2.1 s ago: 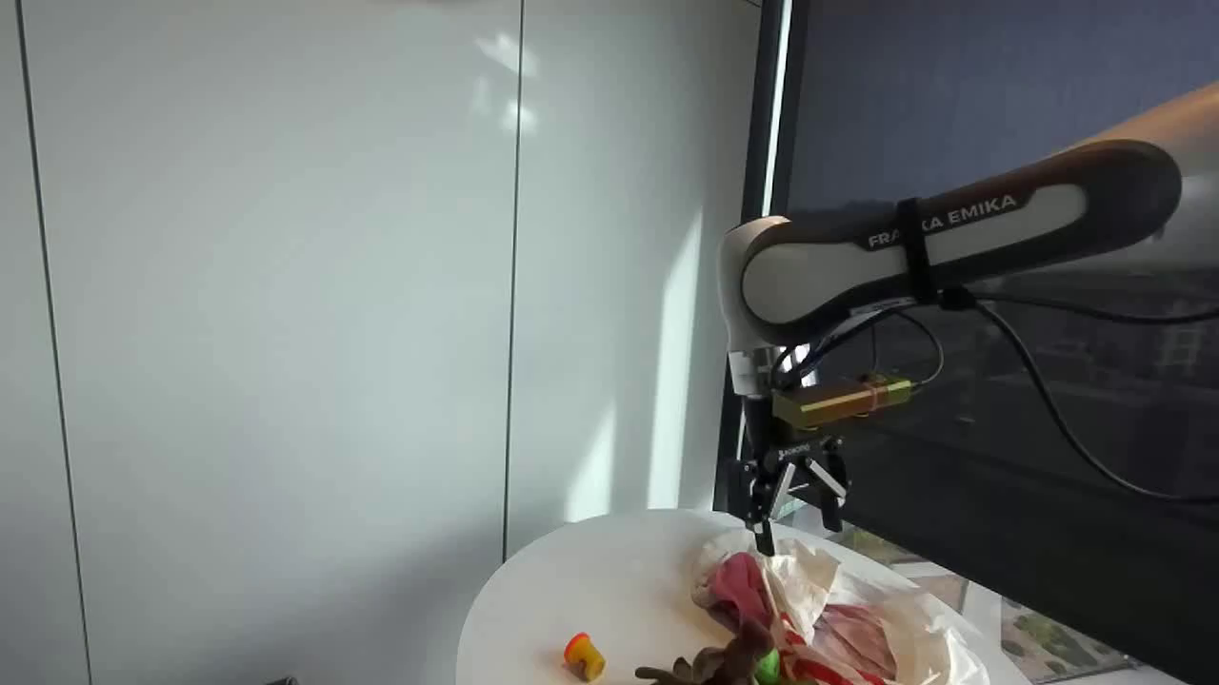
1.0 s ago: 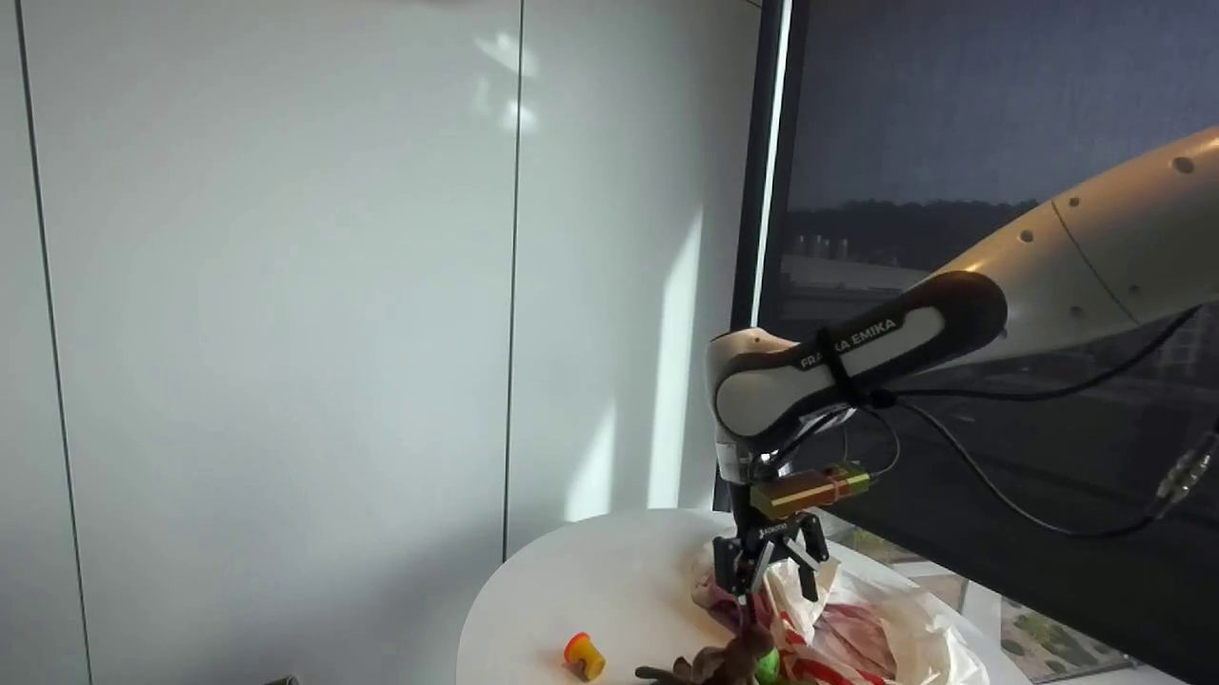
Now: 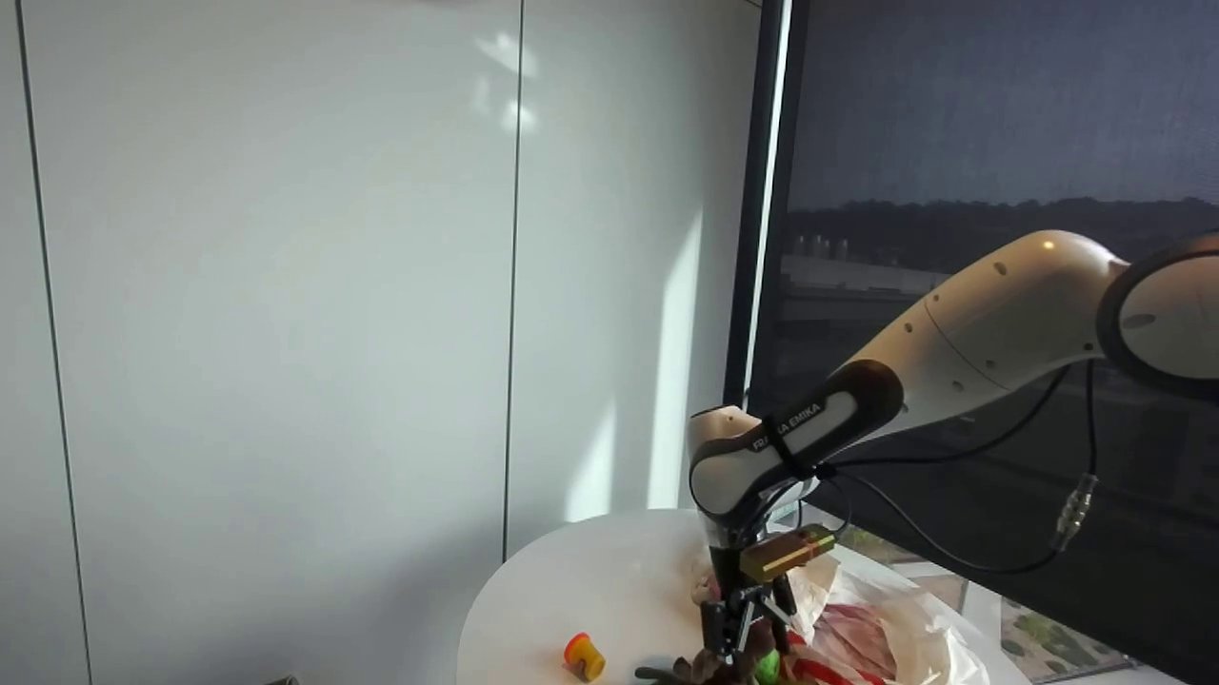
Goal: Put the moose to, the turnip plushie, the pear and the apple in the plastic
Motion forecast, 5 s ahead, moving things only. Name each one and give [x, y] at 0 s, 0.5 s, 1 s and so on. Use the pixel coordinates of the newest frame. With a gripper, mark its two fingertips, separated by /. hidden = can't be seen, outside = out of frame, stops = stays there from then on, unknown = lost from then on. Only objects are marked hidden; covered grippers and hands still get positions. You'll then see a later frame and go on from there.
brown moose plush toy: [724, 668] [724, 672] [723, 660] [721, 623] [762, 540] [840, 568] [874, 611] [868, 608] [851, 611] [842, 616] [838, 619]
green apple: [760, 666] [760, 666] [754, 660] [737, 644] [712, 626] stops
gripper: [782, 650]/[739, 677] [767, 653]/[747, 669] [760, 654]/[752, 661] [752, 588]/[744, 593] [797, 517]/[786, 519] [870, 539]/[857, 540] [896, 575]/[883, 576] [886, 576]/[875, 577] [867, 574]/[856, 576] [845, 579]/[835, 579] [857, 589]/[847, 588]

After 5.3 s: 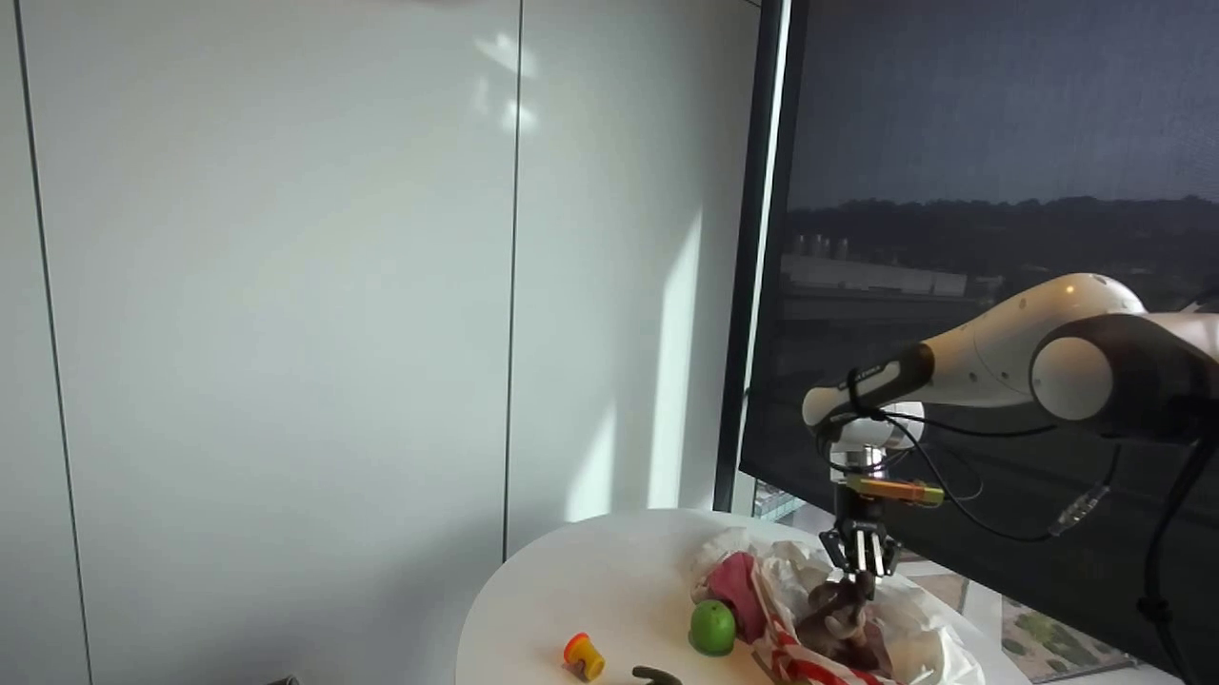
red turnip plushie with green leaves: [682, 683] [682, 683] [682, 683] [682, 683] [682, 683] [682, 683] [682, 683] [682, 683] [681, 683] [683, 676] [699, 640]
gripper: [871, 601]/[861, 600] [885, 593]/[853, 592] [863, 533]/[818, 543] [801, 557]/[762, 579] [755, 613]/[725, 651] [746, 622]/[719, 665] [729, 654]/outside outside outside outside [713, 683]/outside

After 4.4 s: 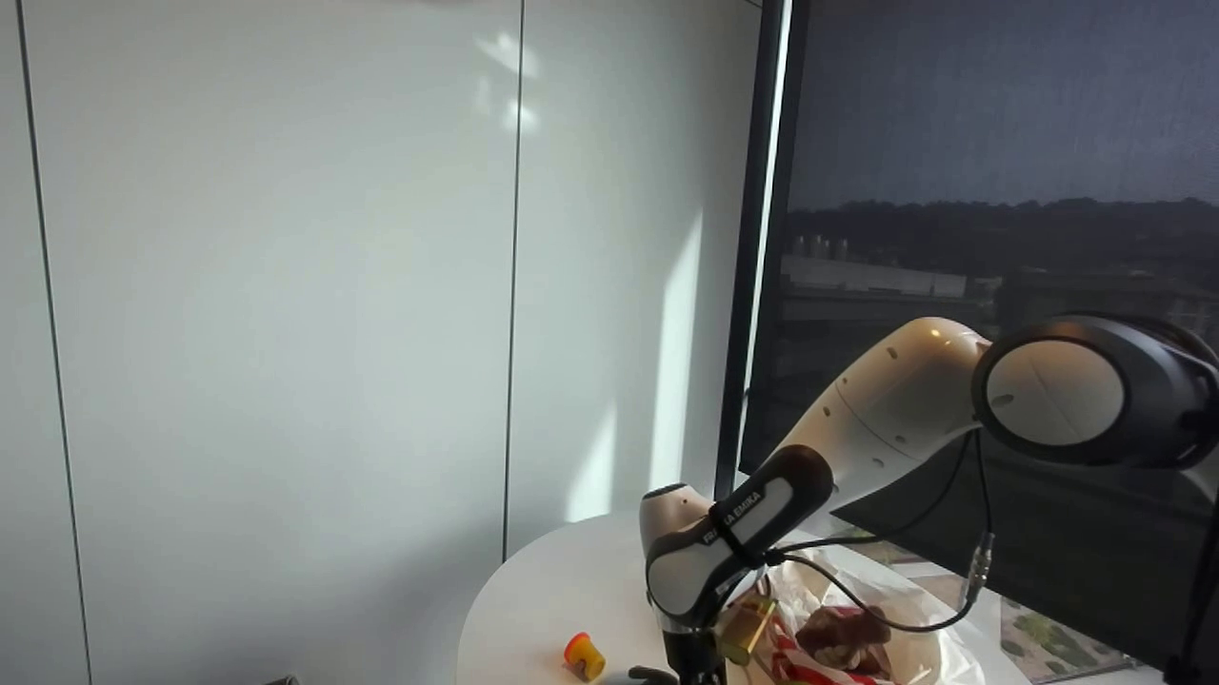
red turnip plushie with green leaves: [680, 683] [695, 647] [733, 599] [806, 557] [850, 548] [859, 570] [841, 592] [825, 599] stops
gripper: outside outside [751, 614]/[743, 619] [825, 576]/[815, 577] [865, 552]/[853, 550] [866, 585]/[854, 584] [853, 627]/[841, 626] [831, 633]/[820, 632] [841, 639]/[828, 637] [852, 637]/[813, 633] [858, 607]/[806, 604]

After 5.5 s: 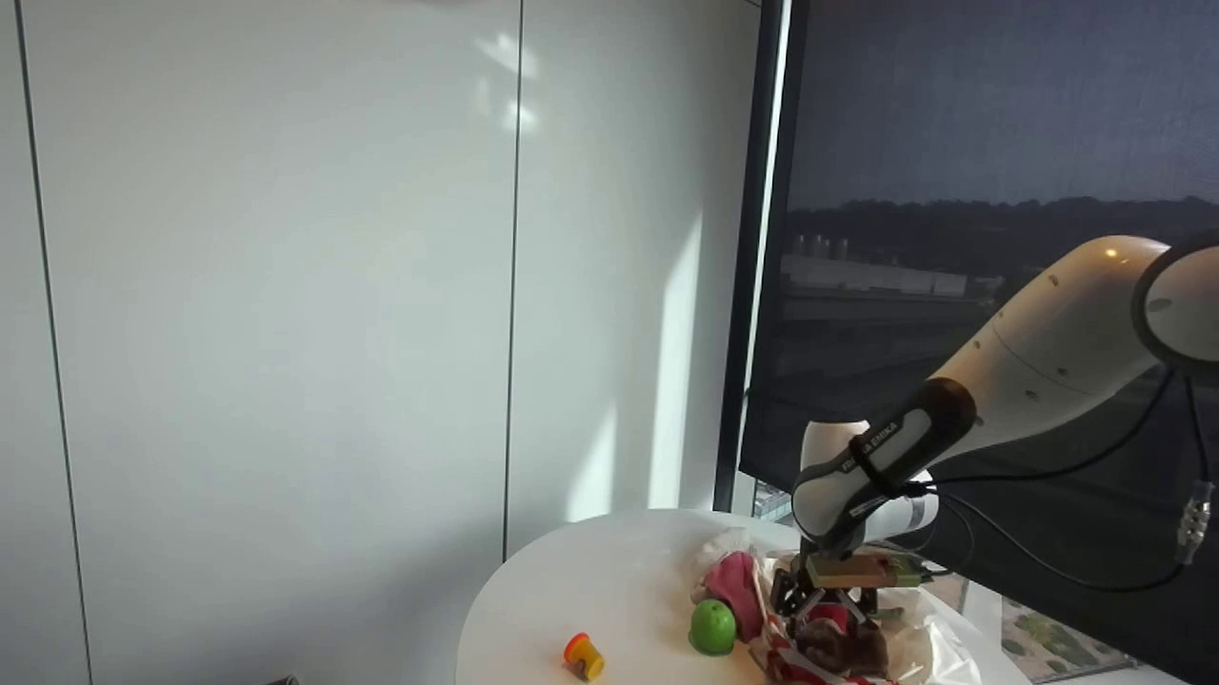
yellow-green pear: hidden hidden hidden hidden hidden [805, 656] [837, 591] [867, 606] [860, 614] stops
gripper: [848, 634]/[793, 636] [845, 681]/outside outside outside outside [813, 670]/[774, 675] [852, 589]/[811, 586] [895, 610]/[853, 602] [879, 618]/[831, 605] [872, 602]/[820, 587] [855, 602]/[799, 592]

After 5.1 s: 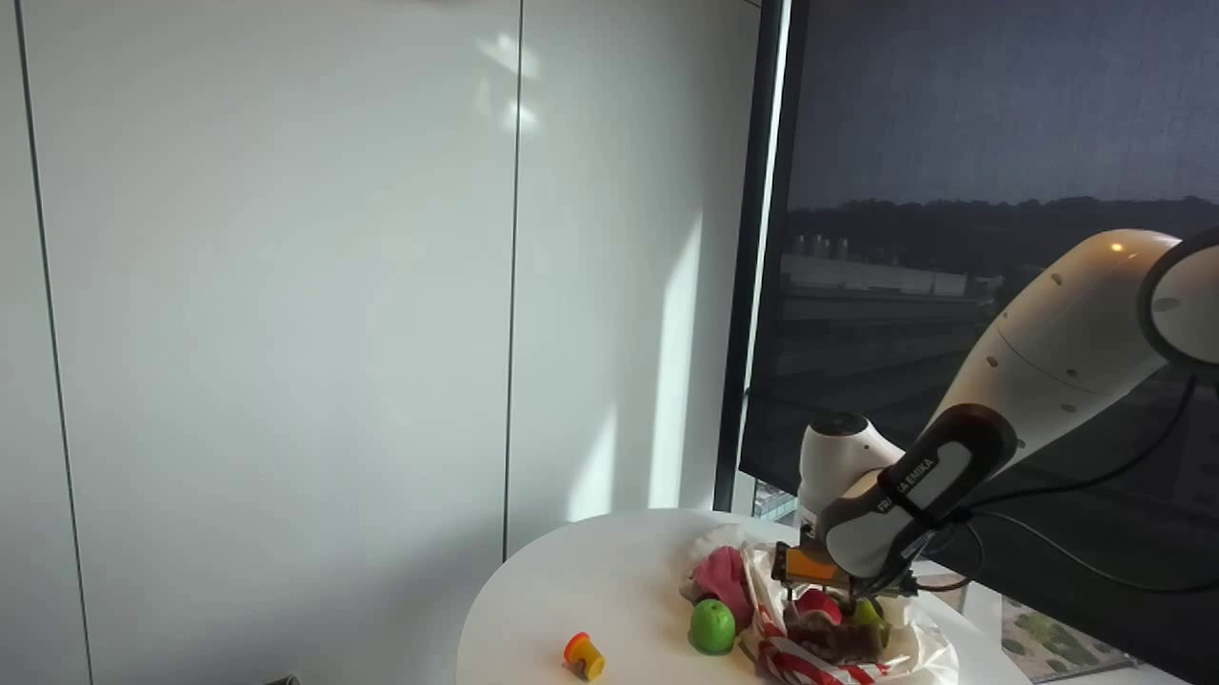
green apple: [712, 626] [712, 626] [712, 626] [712, 626] [713, 626] [715, 627] [741, 622] [786, 611] [832, 600] [846, 599] [850, 601]
gripper: [849, 605]/[792, 596] [813, 626]/[756, 626] [777, 625]/[725, 630] [748, 621]/[699, 623] [741, 619]/[694, 621] [737, 620]/[697, 622] [741, 610]/[701, 610] [797, 578]/[755, 572] [859, 593]/[814, 580] [877, 614]/[832, 599] [871, 613]/[819, 595]

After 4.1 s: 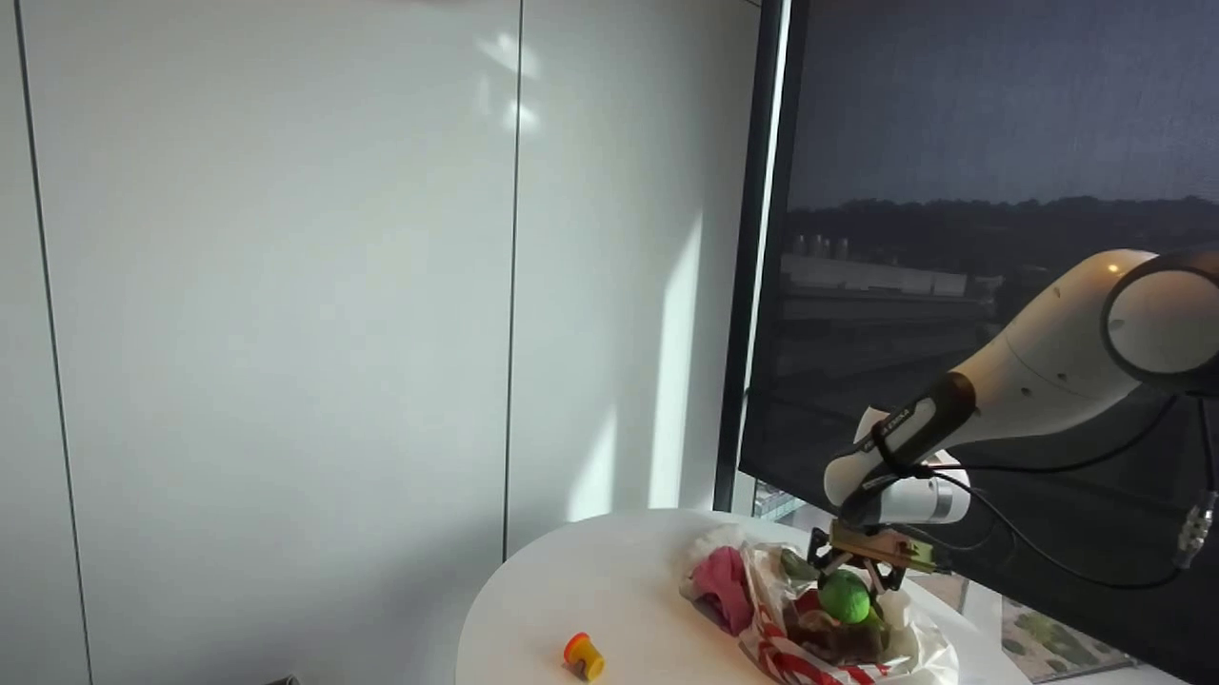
green apple: [844, 597] [847, 600] [851, 602] [855, 606] [863, 620] [871, 633] stops
gripper: [868, 601]/[822, 588] [877, 616]/[832, 600] [867, 610]/[816, 591] [872, 572]/[821, 556] [865, 573]/[812, 559] [848, 597]/[793, 592] [811, 625]/[758, 636] [811, 634]/[761, 648] [795, 633]/[748, 648] [794, 636]/[750, 650] [781, 645]/[761, 652]

